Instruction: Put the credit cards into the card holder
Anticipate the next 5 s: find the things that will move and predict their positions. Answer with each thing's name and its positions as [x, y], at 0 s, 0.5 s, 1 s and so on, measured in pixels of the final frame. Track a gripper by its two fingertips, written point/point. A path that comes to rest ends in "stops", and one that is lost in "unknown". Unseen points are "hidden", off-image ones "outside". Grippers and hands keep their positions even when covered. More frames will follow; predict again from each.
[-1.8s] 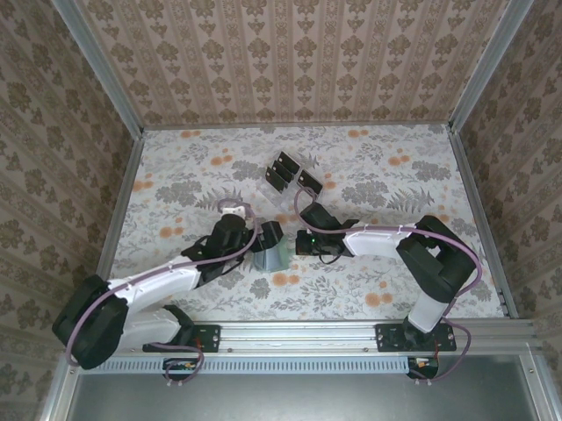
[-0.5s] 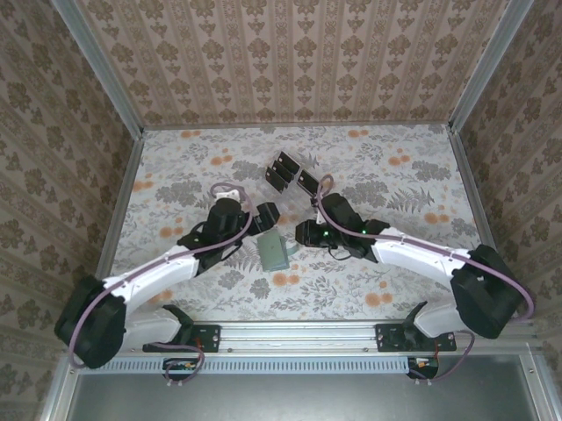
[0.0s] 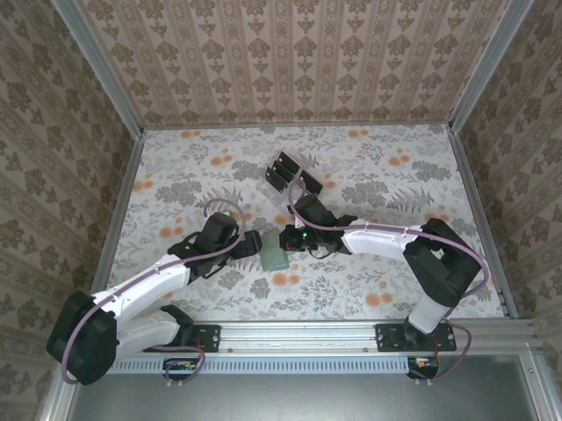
robot's left gripper: [226, 246]/[255, 239] [228, 251]/[257, 247] [239, 260]/[268, 260] [239, 261]/[268, 260] [238, 262]/[268, 261] [238, 262]/[268, 261] [238, 262]/[268, 261] [238, 262]/[267, 261] [237, 262]/[267, 262] [237, 262]/[267, 261] [224, 266]/[254, 263]
robot's right gripper: [280, 243]/[281, 243] [277, 252]/[277, 252] [277, 254]/[277, 254] [277, 254]/[277, 254] [279, 233]/[287, 233] [293, 240]/[302, 239] [297, 243]/[300, 243] [294, 242]/[294, 242] [281, 242]/[282, 242] [274, 246]/[275, 246] [273, 246]/[273, 246]

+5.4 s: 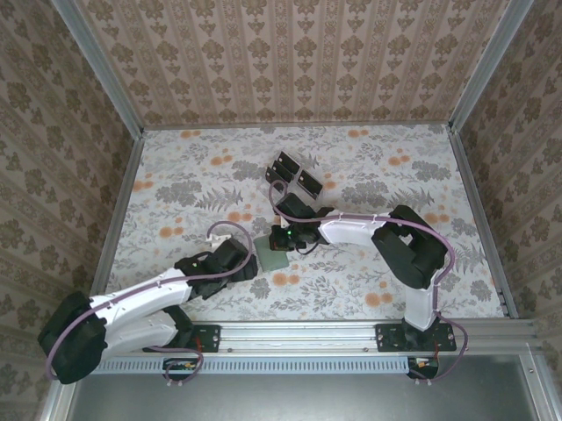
robot's left gripper: [218, 267]/[249, 263] [217, 267]/[248, 262] [218, 268]/[248, 263] [218, 267]/[249, 263] [215, 265]/[245, 260] [208, 263]/[239, 256] [187, 231]/[217, 218] [168, 213]/[199, 201] [157, 204]/[189, 196] [157, 214]/[189, 209] [157, 208]/[189, 203]
robot's right gripper: [272, 246]/[273, 246] [272, 247]/[273, 247] [272, 247]/[273, 247] [273, 248]/[273, 248] [273, 250]/[274, 250] [263, 251]/[272, 248] [263, 234]/[288, 227] [335, 189]/[367, 193] [389, 190]/[421, 201] [399, 195]/[431, 205] [397, 191]/[429, 199]

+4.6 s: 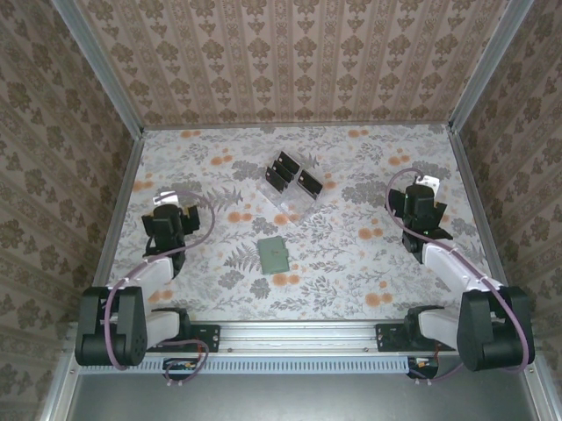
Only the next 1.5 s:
robot's left gripper: [155, 214]/[186, 208] [161, 207]/[192, 203] [170, 203]/[200, 202] [169, 199]/[200, 199]
robot's right gripper: [399, 193]/[431, 203] [395, 190]/[427, 198] [381, 194]/[412, 196] [377, 192]/[407, 192]

